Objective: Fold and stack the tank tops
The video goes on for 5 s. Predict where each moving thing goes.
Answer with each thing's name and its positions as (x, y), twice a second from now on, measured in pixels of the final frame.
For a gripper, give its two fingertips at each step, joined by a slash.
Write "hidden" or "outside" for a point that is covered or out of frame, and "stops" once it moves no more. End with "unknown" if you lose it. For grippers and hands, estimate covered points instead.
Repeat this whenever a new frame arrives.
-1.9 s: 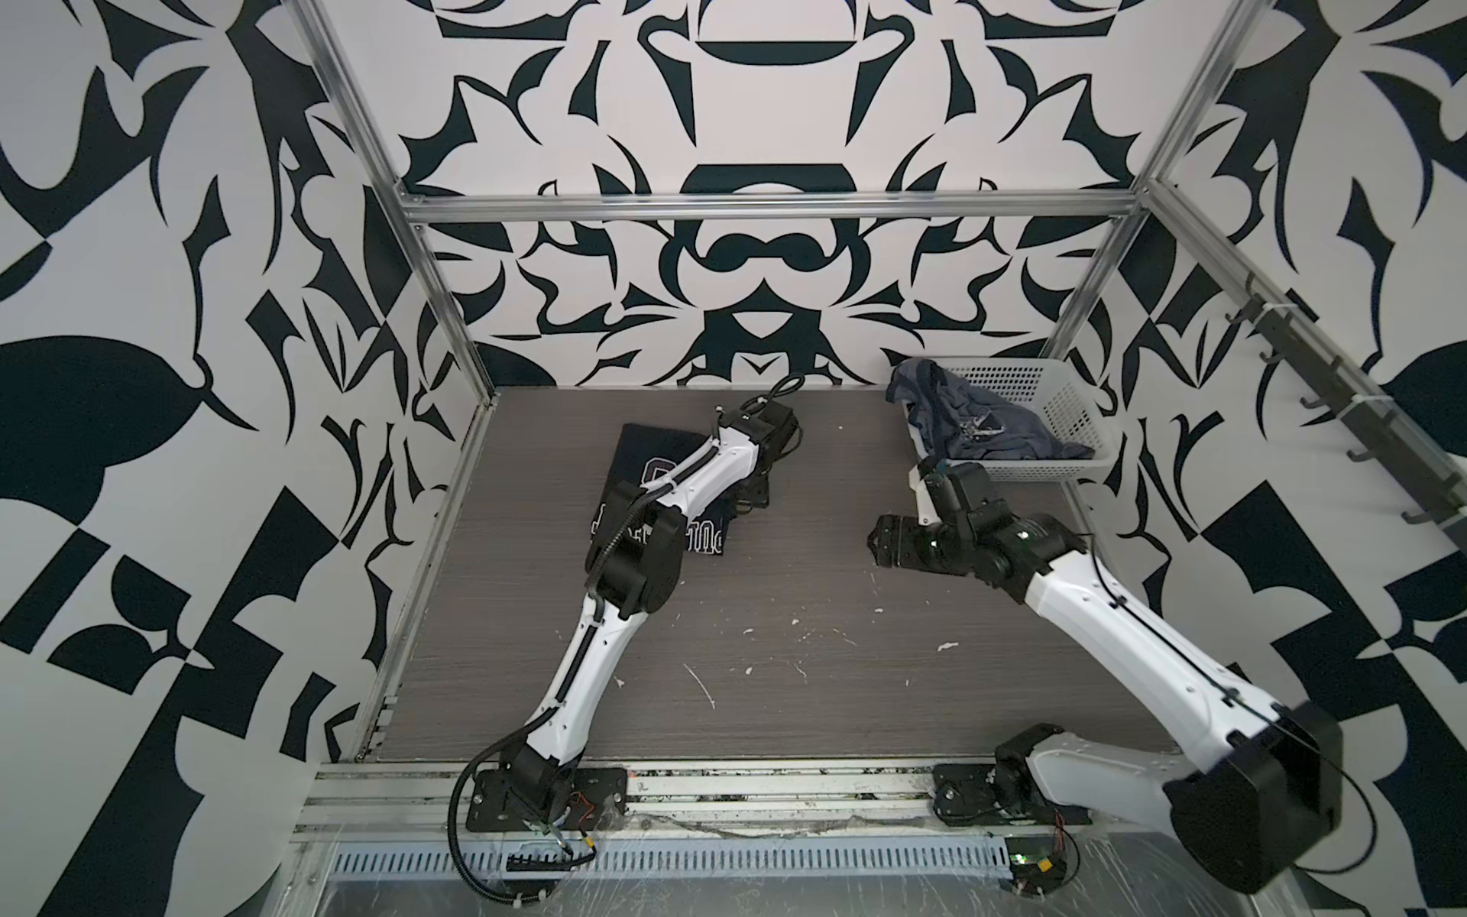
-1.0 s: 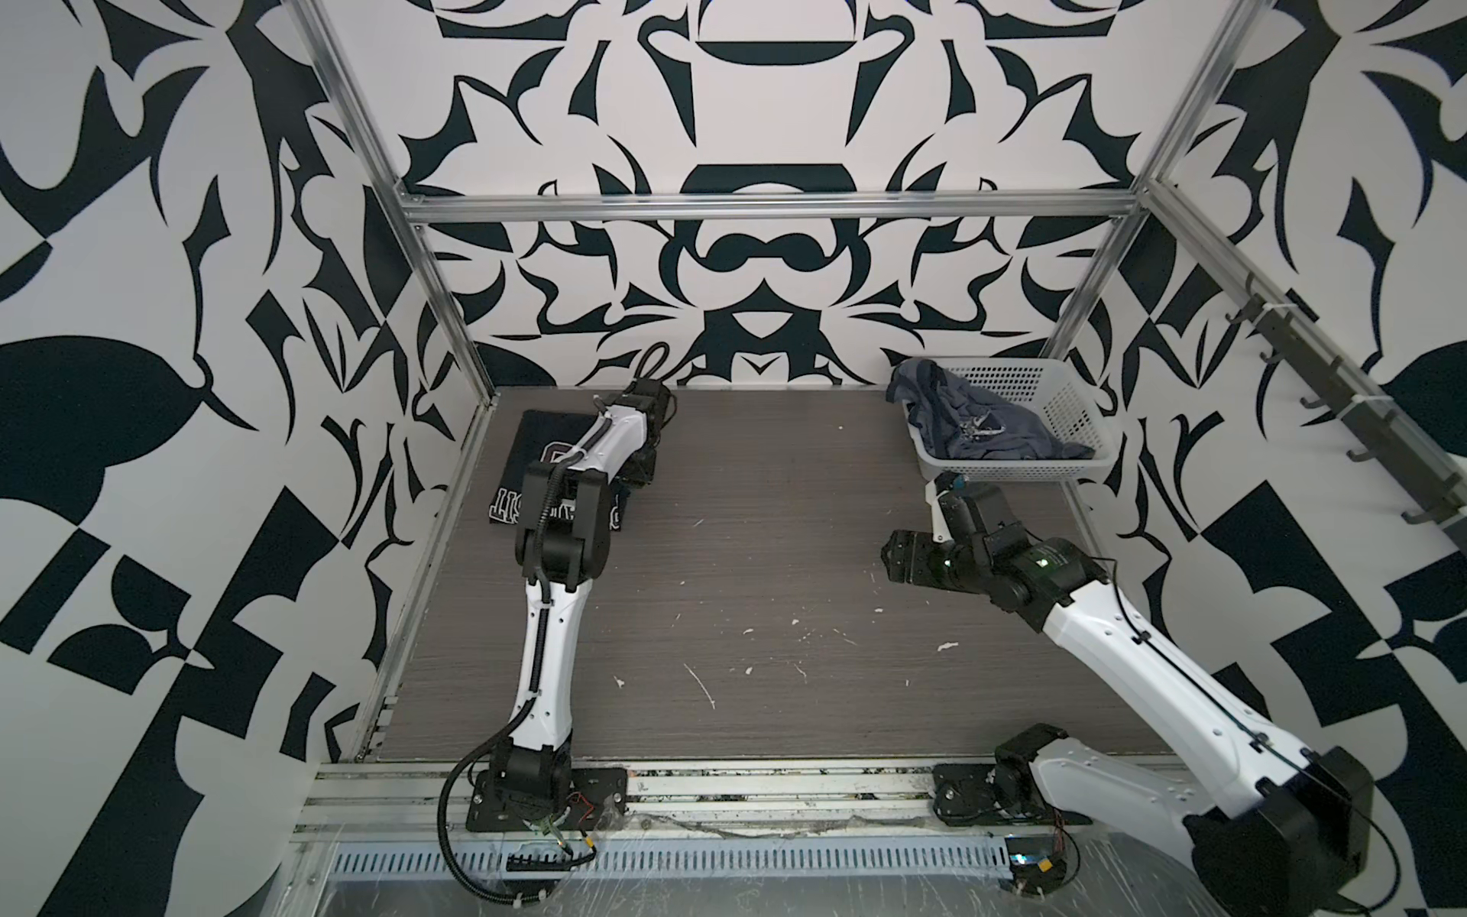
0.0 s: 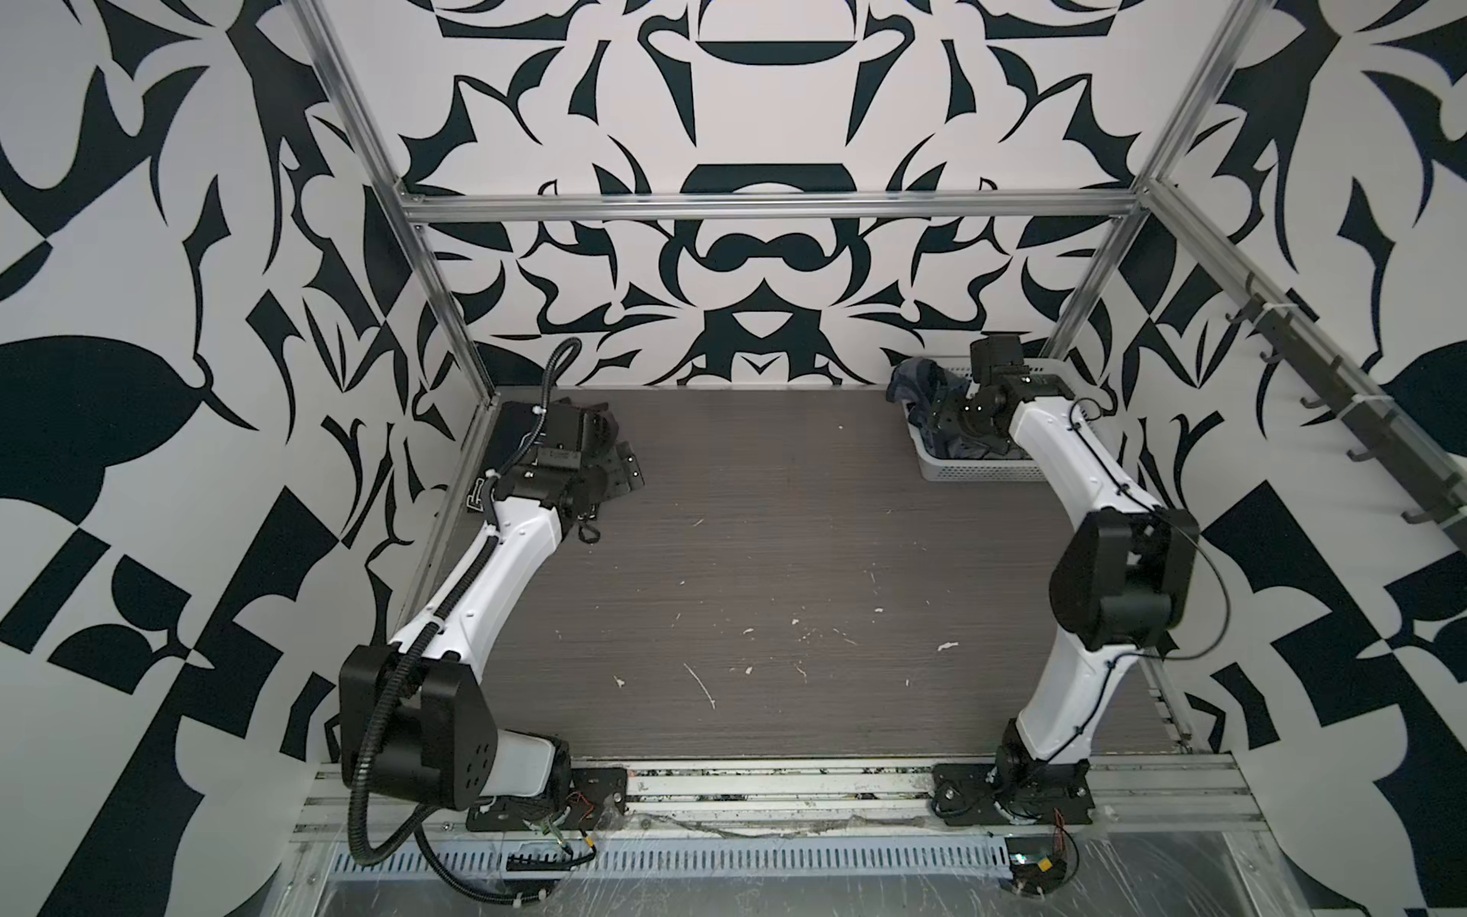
slate blue printed tank top: (974, 417) (972, 417) (967, 411) (909, 444) (817, 504) (724, 564) (724, 564) (725, 562) (728, 548) (732, 518) (758, 470)
left gripper: (642, 484)/(628, 449) (651, 516)/(635, 479) (654, 514)/(638, 479) (654, 522)/(638, 487) (651, 536)/(637, 500) (649, 550)/(635, 514) (722, 516)/(708, 486) (716, 494)/(711, 486) (684, 467)/(680, 462) (611, 432)/(608, 423) (538, 369)/(533, 362)
right gripper: (960, 431)/(967, 408) (944, 440)/(949, 426) (962, 407)/(965, 397) (926, 432)/(928, 418) (854, 496)/(855, 473) (782, 559)/(782, 527) (814, 609)/(814, 575) (812, 598)/(814, 569) (827, 554)/(831, 534) (854, 494)/(856, 482) (903, 419)/(906, 410)

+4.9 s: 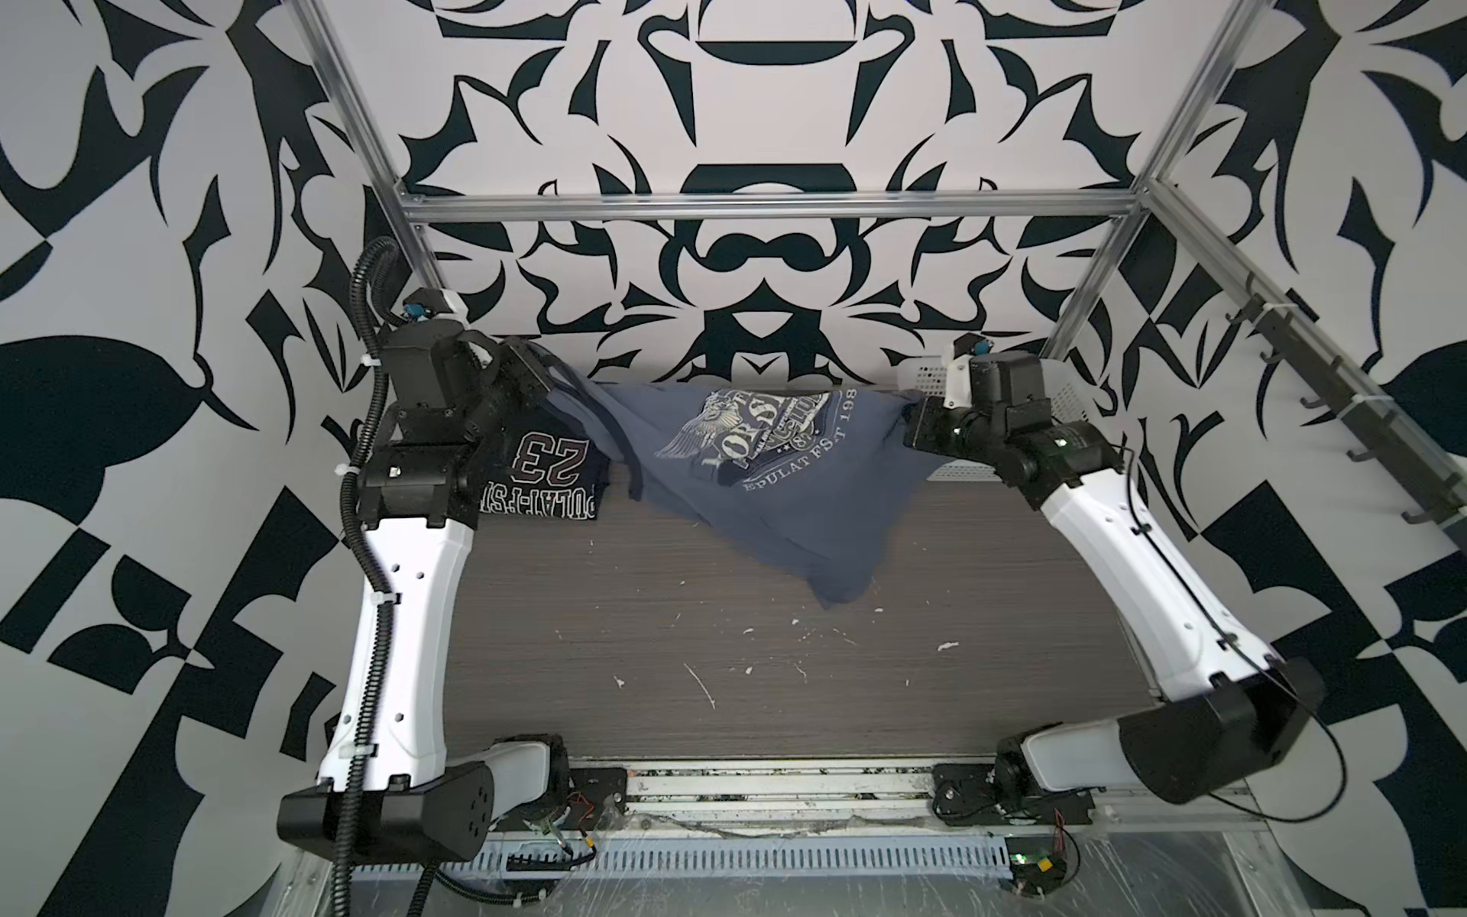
slate blue printed tank top: (761, 463) (744, 497) (731, 518) (724, 518) (717, 518) (712, 518) (684, 529) (664, 552) (662, 562) stops
left gripper: (534, 358)/(529, 351) (551, 416)/(547, 409) (562, 455)/(558, 448) (563, 462)/(559, 455) (563, 470)/(561, 463) (562, 475)/(559, 468) (525, 464)/(521, 457) (521, 485)/(517, 478) (534, 507)/(529, 500) stops
right gripper: (908, 413)/(910, 403) (886, 444)/(889, 435) (867, 480)/(870, 469) (853, 522)/(855, 507) (838, 564)/(841, 546) (837, 585)/(838, 558) (910, 555)/(908, 519) (879, 580)/(881, 545) (813, 614)/(818, 584) (795, 622)/(799, 595) (813, 611)/(814, 579)

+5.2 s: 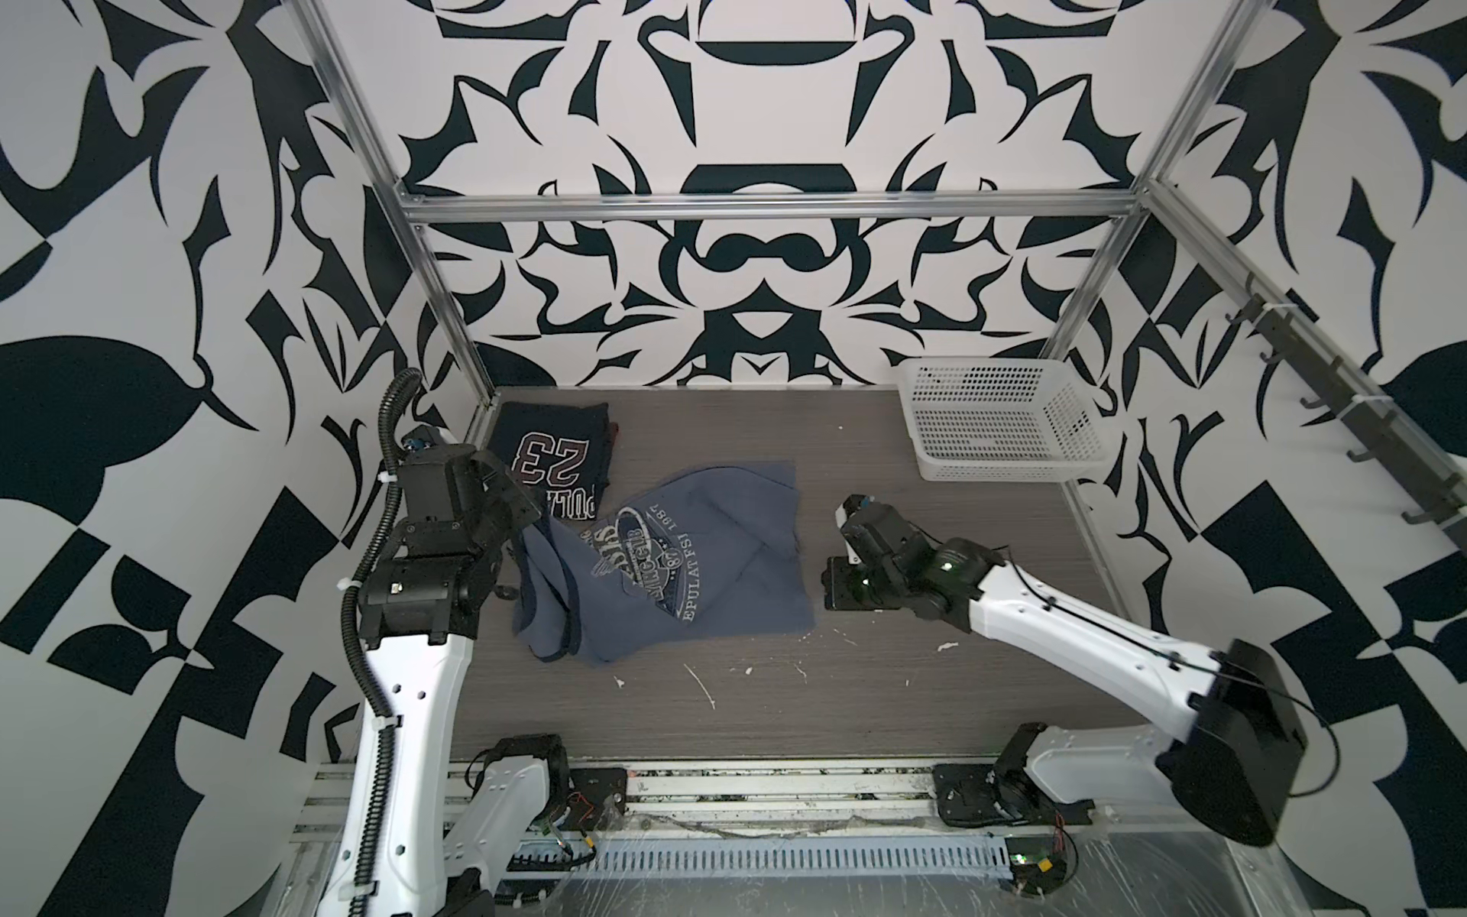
left gripper: (534, 509)/(529, 502) (534, 503)/(529, 496) (538, 508)/(533, 501) (539, 511)/(534, 504) (539, 511)/(534, 504) (566, 516)/(555, 493) (644, 555)/(646, 525) (713, 596)/(715, 566) (729, 604)/(732, 574) (723, 612)/(726, 585) (704, 605)/(707, 589)
right gripper: (828, 603)/(828, 566) (831, 614)/(835, 580) (814, 622)/(816, 591) (798, 620)/(801, 603) (802, 612)/(805, 601) (814, 619)/(816, 582) (830, 603)/(837, 569) (832, 603)/(839, 569) (834, 603)/(839, 569) (827, 608)/(832, 574) (805, 619)/(810, 587)

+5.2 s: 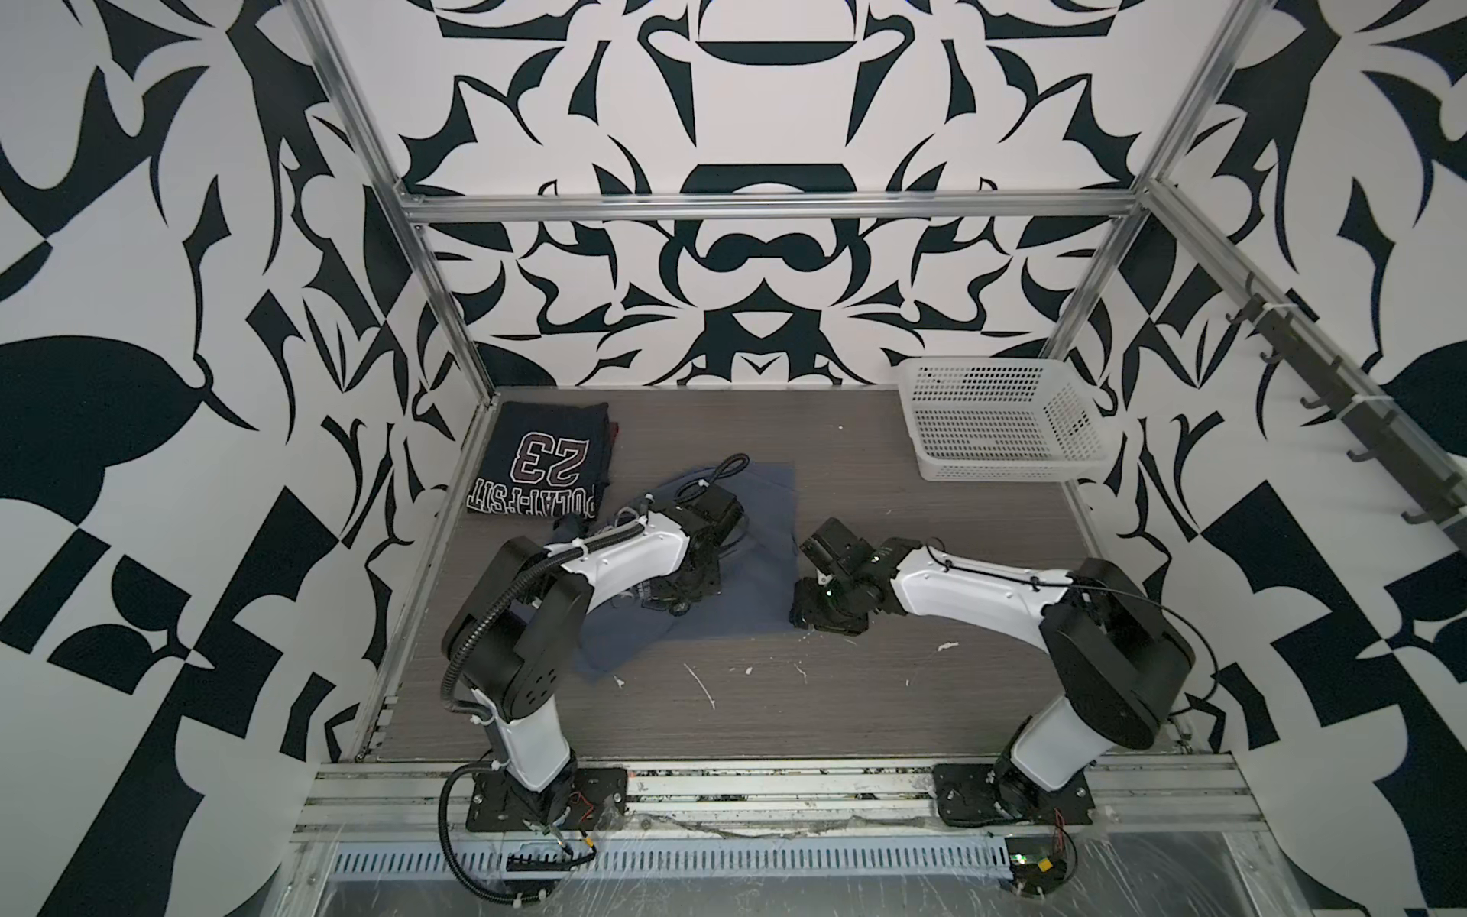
slate blue printed tank top: (665, 573) (663, 573) (662, 571) (718, 567) (746, 569) (752, 571) (770, 563) (792, 585) (804, 618) (792, 643) (787, 646)
left gripper: (697, 598)/(699, 589) (697, 598)/(699, 589) (697, 598)/(699, 589) (744, 544)/(746, 535) (715, 601)/(727, 586) (662, 665)/(677, 650) (648, 624)/(656, 616) (552, 544)/(552, 539) (508, 486)/(502, 481) (602, 570)/(596, 559) (617, 582)/(605, 563)
right gripper: (793, 624)/(798, 594) (771, 618)/(774, 603) (776, 613)/(778, 604) (860, 582)/(862, 573) (894, 564)/(896, 555) (898, 558)/(900, 549) (932, 546)/(934, 537) (1014, 503)/(1019, 495) (1044, 464)/(1050, 457) (942, 532)/(945, 524) (938, 589)/(940, 580)

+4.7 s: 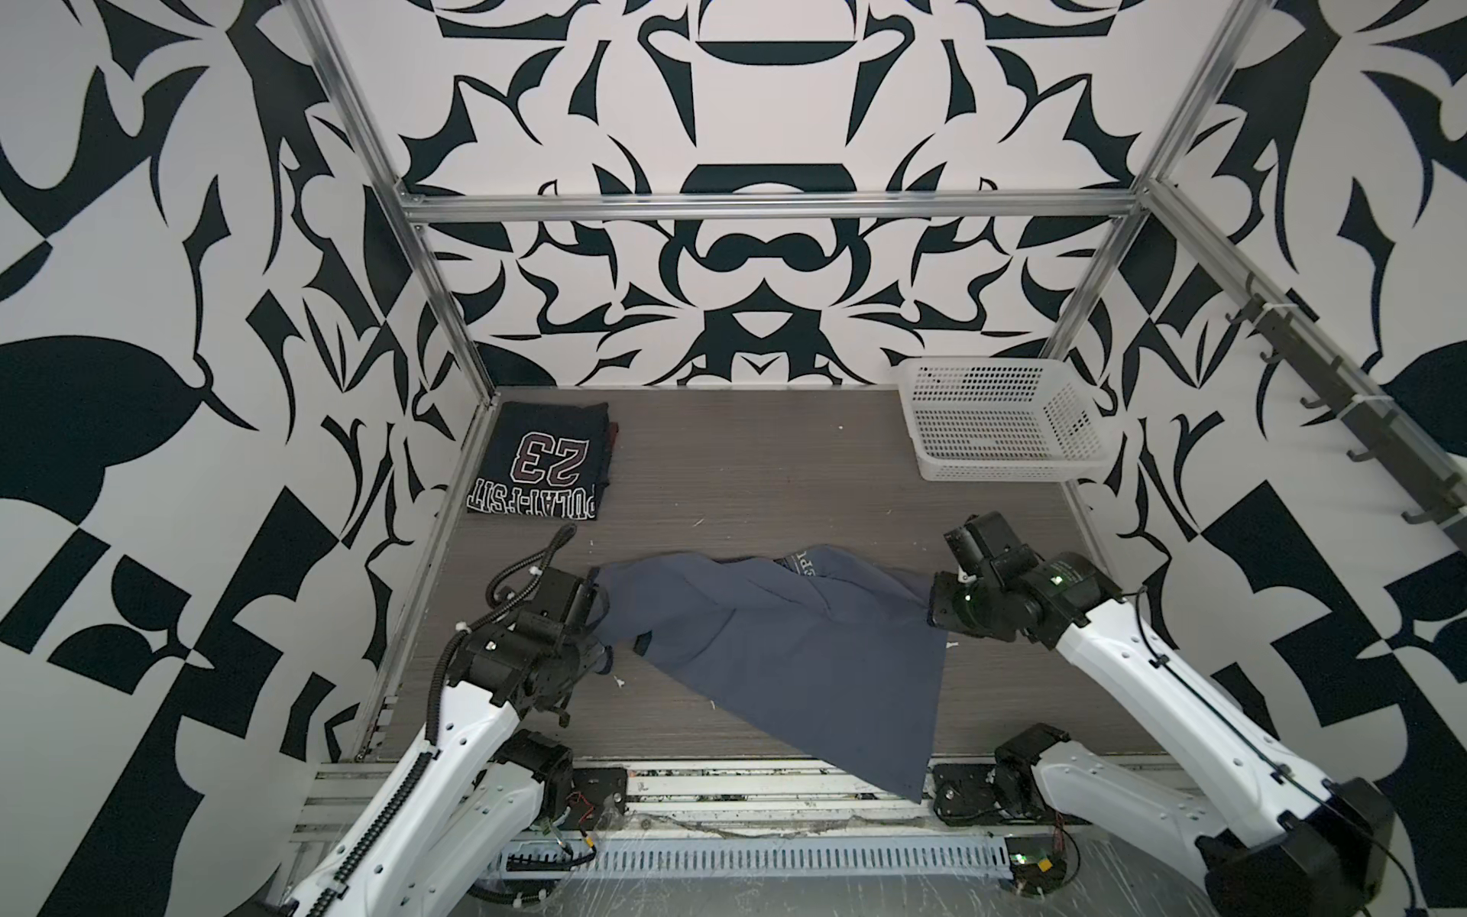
left gripper: (598, 621)/(591, 608) (633, 548)/(617, 525) (610, 564)/(603, 557) (606, 499)/(601, 492) (603, 643)/(597, 619) (607, 597)/(590, 572) (621, 608)/(599, 596) (612, 607)/(594, 594) (614, 605)/(596, 591) (607, 600)/(594, 589) (601, 595)/(596, 588)
right gripper: (933, 585)/(935, 575) (942, 594)/(944, 585) (942, 594)/(944, 585) (956, 551)/(959, 542) (952, 587)/(954, 578) (951, 597)/(953, 587) stops

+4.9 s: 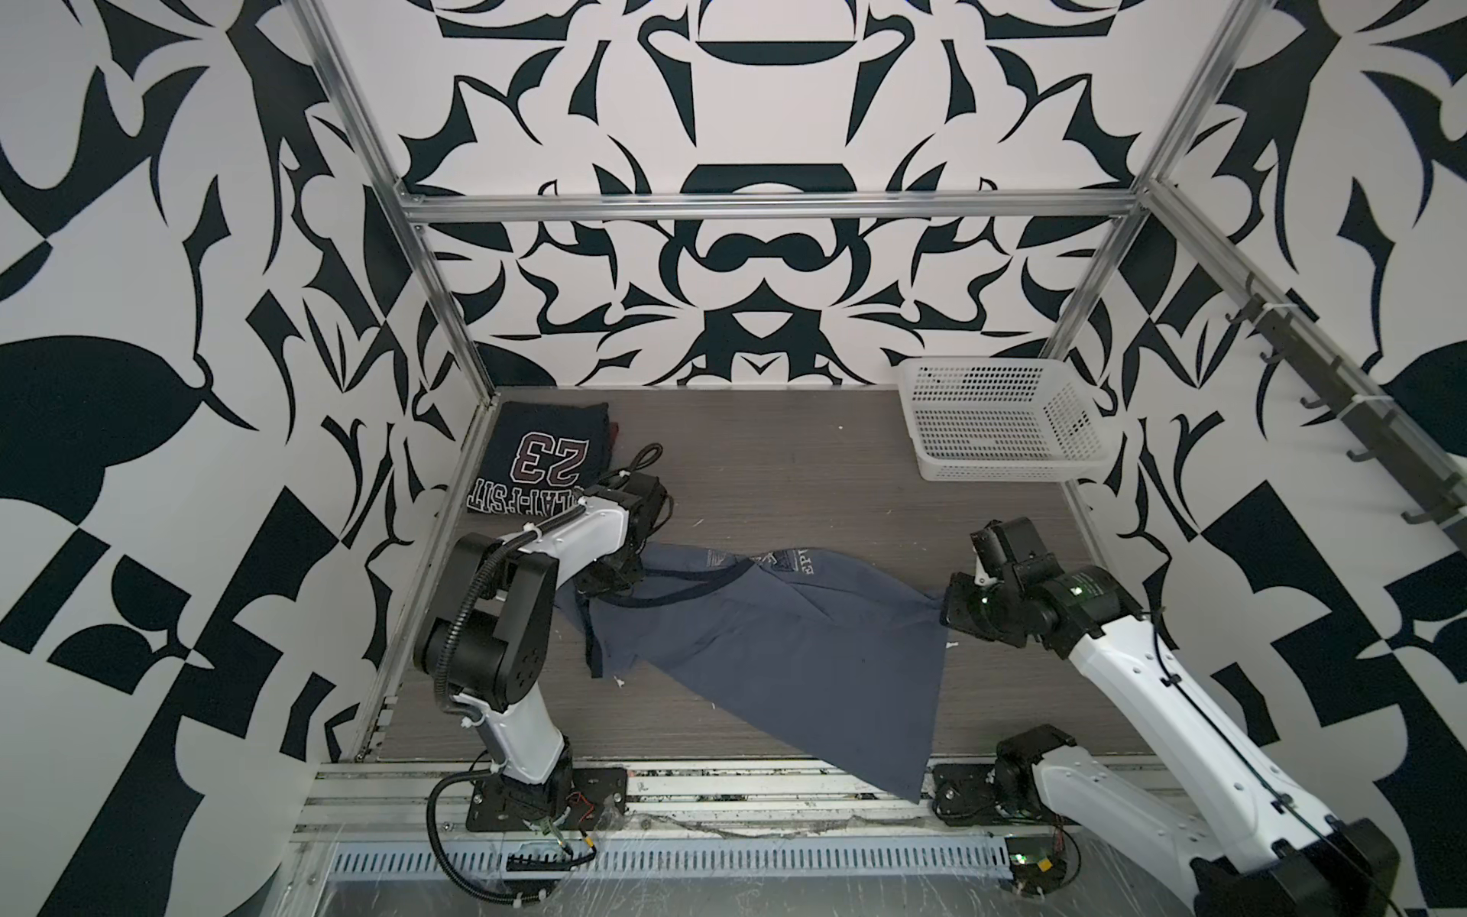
slate blue printed tank top: (789, 646) (789, 646) (793, 644) (716, 621) (724, 609) (745, 588) (727, 612) (754, 644) (749, 619) stops
left gripper: (601, 596)/(596, 589) (601, 591)/(596, 585) (566, 543)/(562, 536) (446, 512)/(438, 506) (495, 489)/(488, 483) (479, 502)/(472, 497) (438, 497)/(429, 493) (568, 530)/(562, 525) (614, 511)/(594, 504) (696, 533)/(673, 531) (704, 546)/(681, 546)
right gripper: (944, 601)/(947, 591) (947, 601)/(949, 591) (990, 555)/(993, 546) (1055, 503)/(1060, 494) (1036, 468)/(1041, 460) (1097, 489)/(1104, 481) (1109, 481)/(1116, 472) (885, 500)/(887, 491) (878, 472)/(880, 463) stops

